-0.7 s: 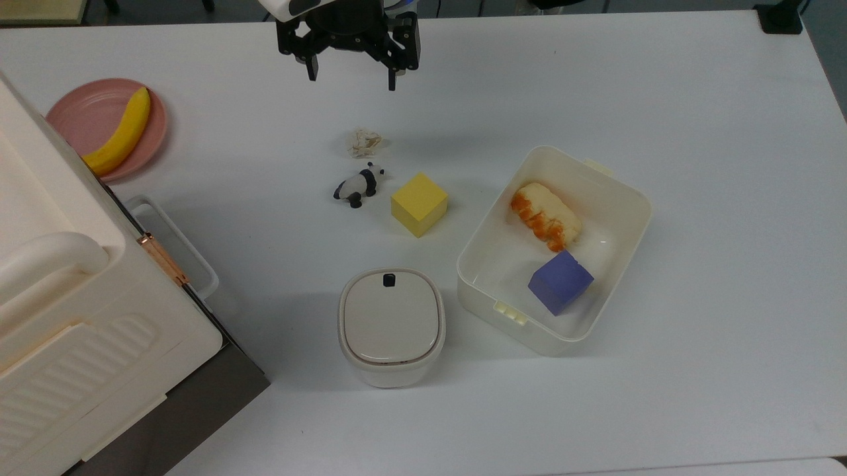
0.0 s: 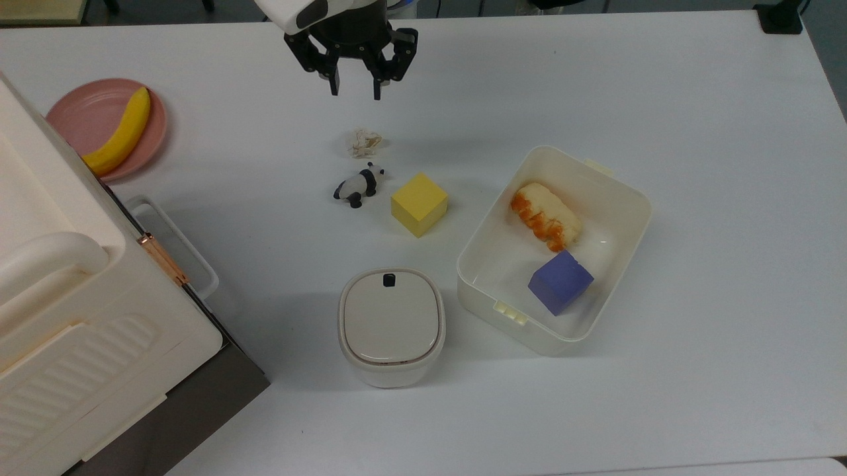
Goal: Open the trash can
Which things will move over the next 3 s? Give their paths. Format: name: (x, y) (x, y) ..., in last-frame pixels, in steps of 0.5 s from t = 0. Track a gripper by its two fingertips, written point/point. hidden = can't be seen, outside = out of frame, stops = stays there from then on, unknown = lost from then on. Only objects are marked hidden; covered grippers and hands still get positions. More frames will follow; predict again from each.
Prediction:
white trash can lid: (390, 317) (390, 317) (390, 317) (390, 317) (390, 326) (390, 337) (390, 337)
gripper: (338, 90)/(379, 95) (362, 148)/(363, 148) (382, 262)/(383, 262) (392, 293)/(393, 293) (386, 253)/(390, 253) (350, 124)/(408, 127) (339, 84)/(411, 89)

